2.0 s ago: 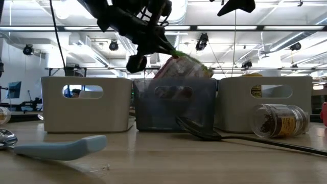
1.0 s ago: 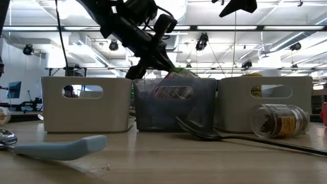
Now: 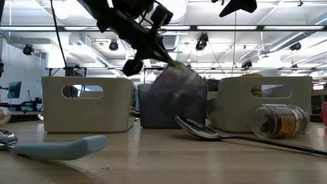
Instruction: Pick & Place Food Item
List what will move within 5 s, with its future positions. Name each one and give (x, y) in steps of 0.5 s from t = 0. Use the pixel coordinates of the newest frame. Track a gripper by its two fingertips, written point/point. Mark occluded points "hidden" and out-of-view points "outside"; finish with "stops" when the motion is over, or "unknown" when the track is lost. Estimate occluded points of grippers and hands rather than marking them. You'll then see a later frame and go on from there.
snack bag with green top: (175, 93) (177, 82) (180, 77) (179, 82) (178, 87) (178, 89) (178, 91) (178, 93) (178, 96) (178, 100) (177, 96)
robot's left gripper: (173, 62)/(173, 62) (171, 51)/(171, 51) (173, 46)/(173, 46) (171, 52)/(171, 52) (171, 57)/(171, 57) (169, 61)/(169, 61) (167, 62)/(167, 62) (165, 64)/(165, 64) (161, 70)/(161, 70) (156, 75)/(156, 75) (160, 67)/(160, 67)
robot's right gripper: (213, 3)/(220, 16) (213, 3)/(220, 16) (213, 3)/(220, 16) (211, 19)/(219, 29) (204, 51)/(204, 51) (194, 76)/(194, 76) (189, 90)/(189, 90) (188, 93)/(188, 93) (187, 87)/(187, 87) (188, 91)/(188, 91) (191, 95)/(191, 95)

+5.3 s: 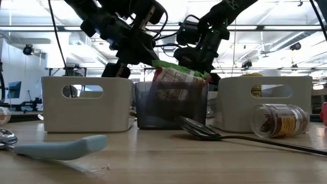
snack bag with green top: (177, 95) (176, 94) (175, 95) (173, 104) stops
robot's left gripper: (160, 66)/(160, 66) (157, 62)/(158, 62) (151, 69)/(153, 65) (146, 69)/(157, 51) (118, 44)/(124, 23) (38, 63)/(26, 47) (2, 67)/outside outside outside outside outside
robot's right gripper: (189, 95)/(189, 95) (189, 95)/(189, 95) (188, 94)/(188, 94) (188, 94)/(188, 94) (191, 80)/(191, 80) (200, 56)/(200, 57) (190, 40)/(196, 53) (193, 33)/(199, 50) (199, 30)/(207, 46) (207, 12)/(214, 30) (210, 14)/(217, 32)

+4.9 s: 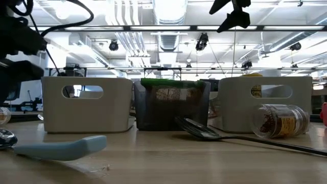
robot's left gripper: outside outside outside outside outside outside (25, 30)/outside outside outside outside outside
robot's right gripper: (210, 14)/(217, 32) (210, 14)/(217, 32) (211, 13)/(217, 31) (211, 11)/(218, 30) (211, 10)/(218, 30) (212, 7)/(217, 28) outside outside outside outside outside

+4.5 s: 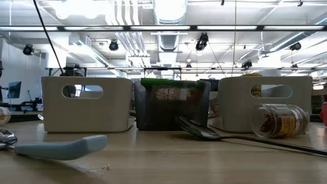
green pepper tin: hidden hidden hidden hidden hidden hidden (243, 5) (251, 20) (255, 48) (251, 69) (255, 87)
robot's right gripper: outside outside outside outside outside outside outside (249, 14)/(246, 22) (252, 40)/(250, 47) (247, 56)/(245, 60) (250, 80)/(247, 80)

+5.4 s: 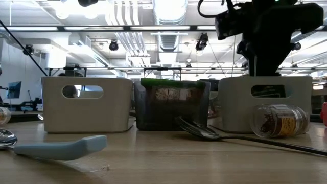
green pepper tin: (267, 98) (271, 105) (275, 104) stops
clear spice jar: (279, 121) (279, 121) (282, 121) (285, 121) (289, 122) (292, 122) stops
robot's right gripper: (258, 91)/(254, 90) (267, 95)/(263, 94) (282, 97)/(276, 97) (280, 87)/(272, 92) (267, 47)/(268, 54) outside outside outside outside outside outside

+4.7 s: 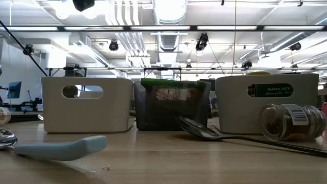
robot's right gripper: outside outside (223, 1)/(223, 1) outside outside outside outside outside outside outside outside

